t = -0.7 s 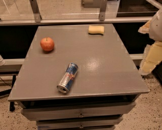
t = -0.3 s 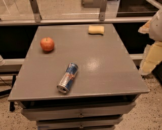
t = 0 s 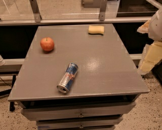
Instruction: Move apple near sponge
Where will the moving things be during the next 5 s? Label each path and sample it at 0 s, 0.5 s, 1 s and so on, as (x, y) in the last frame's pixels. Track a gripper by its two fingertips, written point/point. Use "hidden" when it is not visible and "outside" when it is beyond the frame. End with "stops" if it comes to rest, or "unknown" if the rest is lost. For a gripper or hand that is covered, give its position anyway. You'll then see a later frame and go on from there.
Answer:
red apple: (47, 44) (47, 44) (47, 44) (47, 44) (47, 44) (47, 44) (47, 44) (47, 44) (48, 44) (53, 42) (64, 39)
robot gripper with yellow fingers: (141, 72)/(138, 30) (116, 68)/(117, 32) (99, 64)/(102, 32) (87, 61)/(92, 31) (75, 54)/(83, 28) (64, 52)/(74, 30) (53, 51)/(65, 31) (47, 52)/(58, 35) (46, 50)/(55, 37) (50, 48)/(57, 38) (61, 45)/(69, 35)

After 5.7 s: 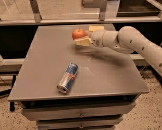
red apple: (79, 35) (90, 33) (100, 30) (108, 28) (113, 29) (112, 31) stops
robot gripper with yellow fingers: (75, 42)/(84, 32) (86, 39)/(95, 30) (96, 36)/(105, 29) (103, 34)/(113, 27) (108, 35)/(117, 28) (107, 36)/(116, 30) (106, 37)/(116, 31) (106, 37)/(116, 31) (103, 39)/(118, 32) (105, 41)/(123, 32) (110, 42)/(129, 31)

